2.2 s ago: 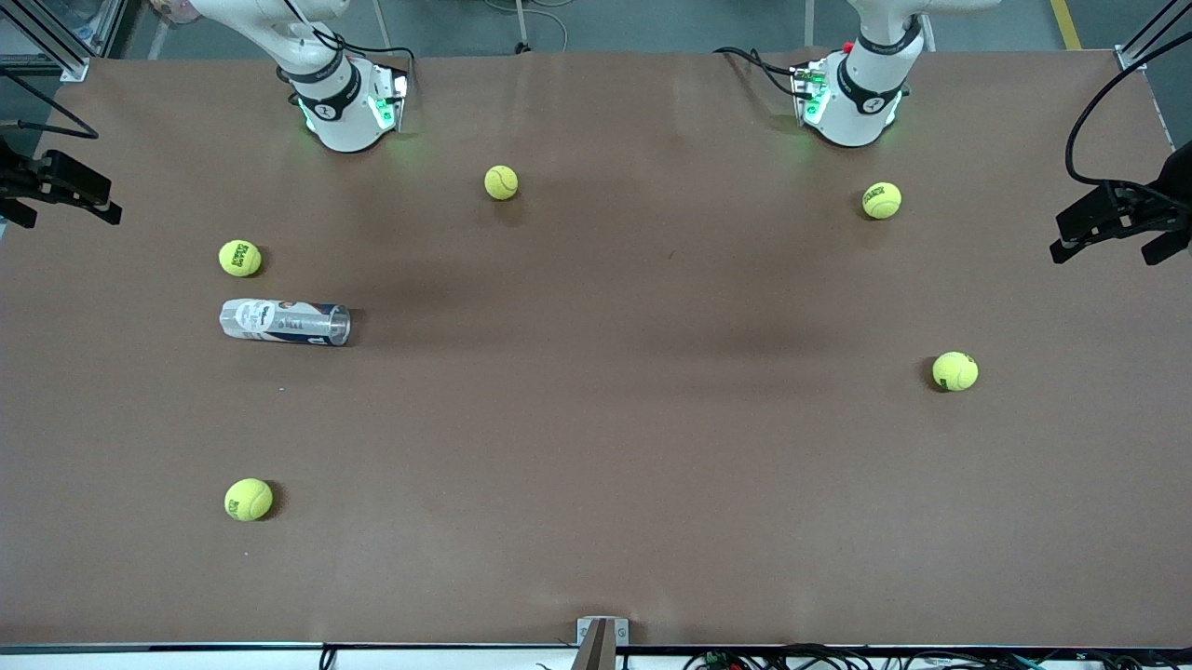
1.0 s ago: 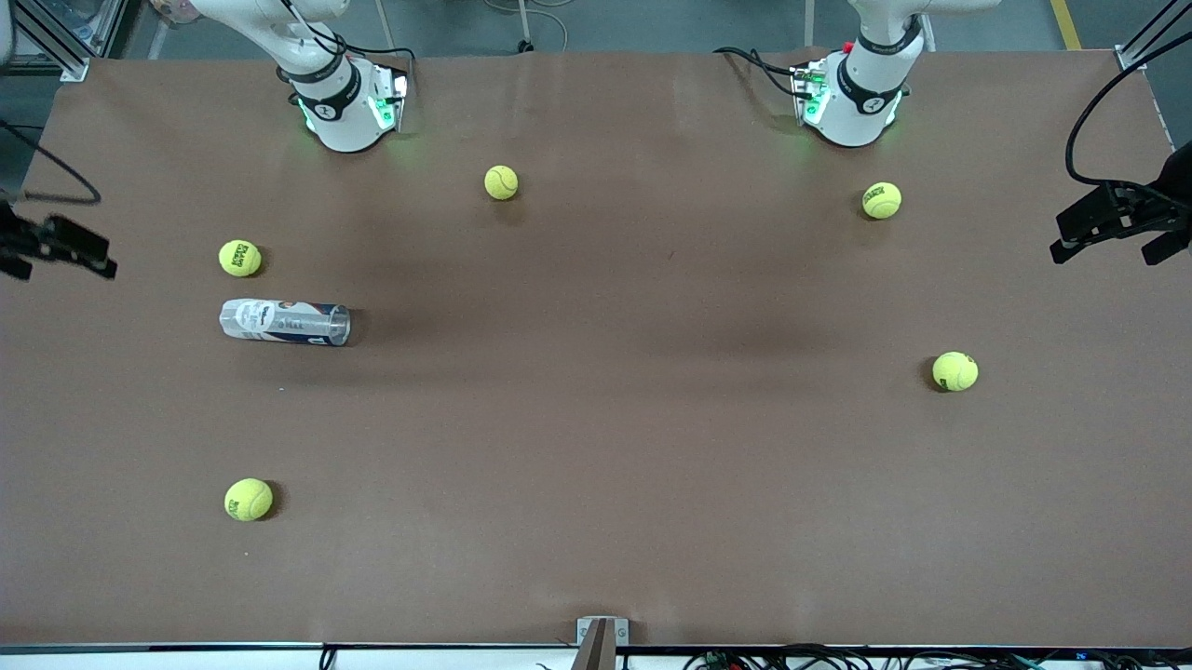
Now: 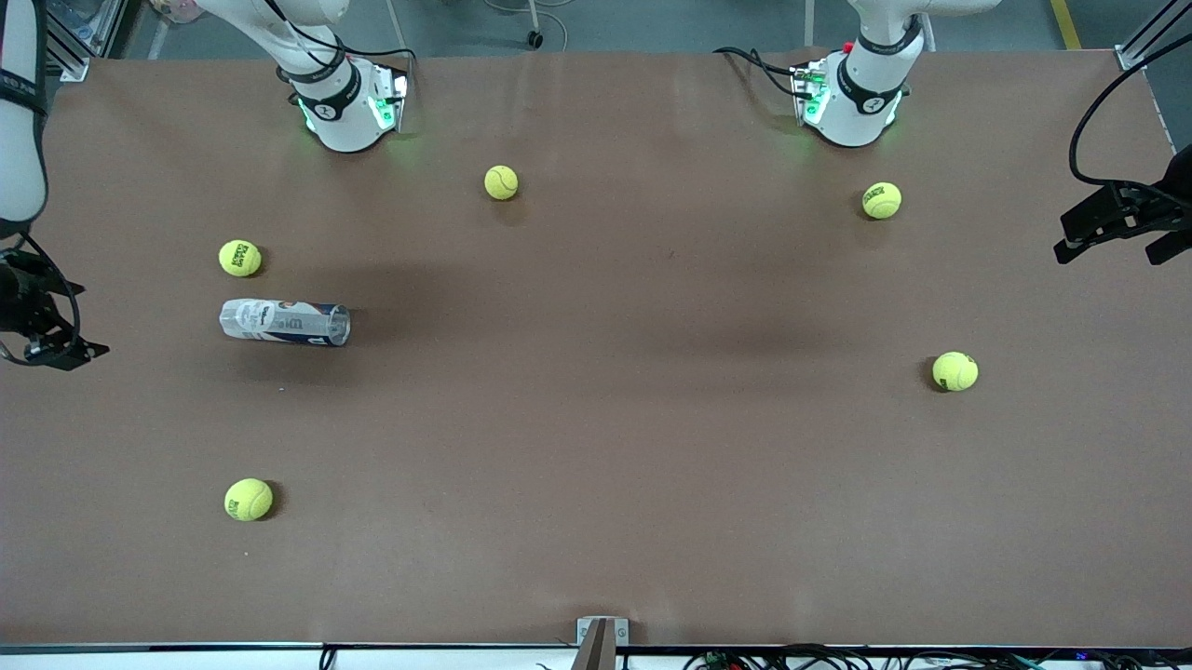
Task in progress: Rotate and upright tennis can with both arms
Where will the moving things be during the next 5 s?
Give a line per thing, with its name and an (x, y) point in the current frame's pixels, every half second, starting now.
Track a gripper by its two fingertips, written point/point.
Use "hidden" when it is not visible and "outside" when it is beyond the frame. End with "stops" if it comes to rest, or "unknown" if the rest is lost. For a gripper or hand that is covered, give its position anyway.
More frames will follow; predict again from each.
clear tennis ball can: (285, 322) (285, 322) (285, 322) (285, 322) (285, 322) (285, 322) (341, 321) (418, 320) (496, 318) (584, 327) (634, 336)
robot's right gripper: (78, 294)/(100, 349) (166, 306)/(160, 364) (238, 306)/(230, 357) (257, 300)/(249, 348) (275, 293)/(268, 340) (288, 292)/(282, 337) (303, 300)/(300, 336) (374, 316)/(374, 344) (501, 309)/(502, 338) (591, 320)/(594, 348) (640, 330)/(643, 356)

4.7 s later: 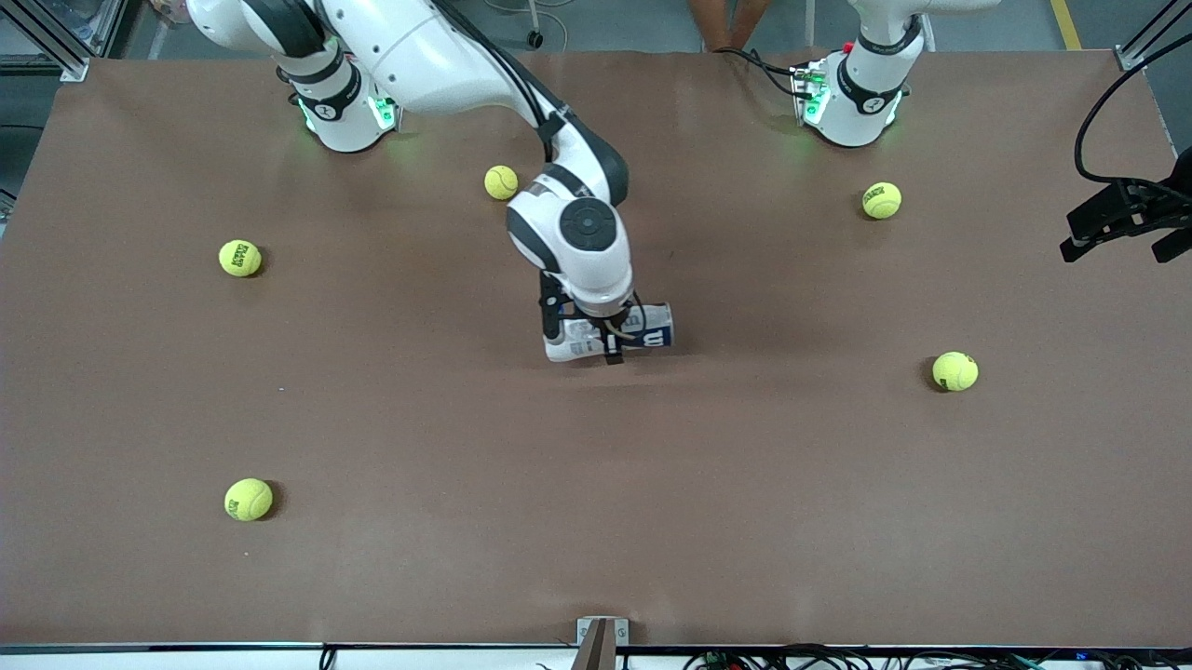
clear tennis ball can: (609, 333) (645, 337) (650, 336) (656, 335) stops
robot's left gripper: (1068, 255)/(1153, 255) (1068, 255)/(1153, 255) (1068, 255)/(1153, 255) (1068, 255)/(1153, 255) (1067, 255)/(1152, 255) (1060, 255)/(1144, 256) (959, 279)/(1023, 280) (851, 302)/(889, 304) (767, 327)/(786, 325) (713, 343)/(728, 340) (694, 343)/(703, 342)
robot's right gripper: (610, 324)/(613, 352) (647, 329)/(650, 355) (656, 315)/(662, 352) (651, 311)/(659, 353) (652, 300)/(660, 345) (573, 322)/(600, 370) (426, 364)/(472, 400) (218, 368)/(280, 380) (88, 360)/(156, 364) (51, 350)/(125, 349) (47, 339)/(122, 336)

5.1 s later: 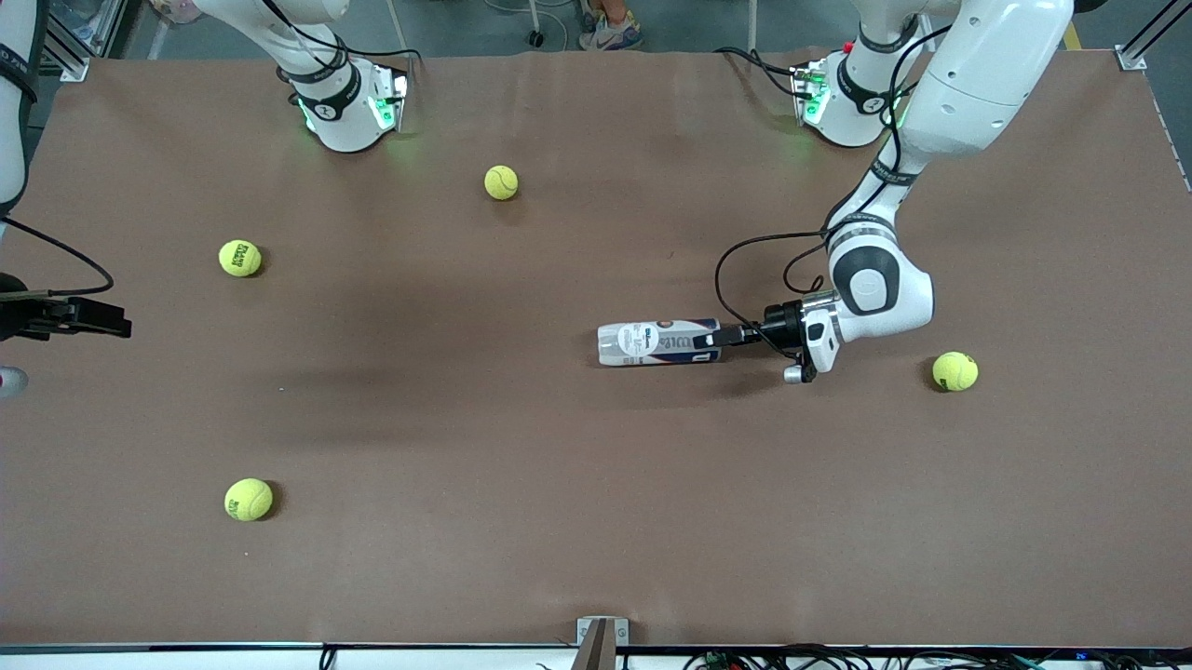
clear tennis ball can: (659, 342) (663, 356) (685, 360) (695, 343) (681, 331) (662, 322) (647, 315) (653, 315) stops
robot's left gripper: (694, 344)/(701, 343) (696, 357)/(697, 356) (713, 368)/(715, 367) (708, 347)/(711, 346) (640, 310)/(643, 309) (614, 306)/(617, 305) (607, 314)/(624, 308) (602, 313)/(659, 291) (692, 330)/(757, 306) (867, 344)/(942, 323) (993, 331)/(1077, 326)
robot's right gripper: (50, 332)/(125, 330) (37, 304)/(115, 305) (22, 286)/(100, 289) (14, 247)/(92, 250) (13, 214)/(91, 216) (26, 212)/(104, 216) stops

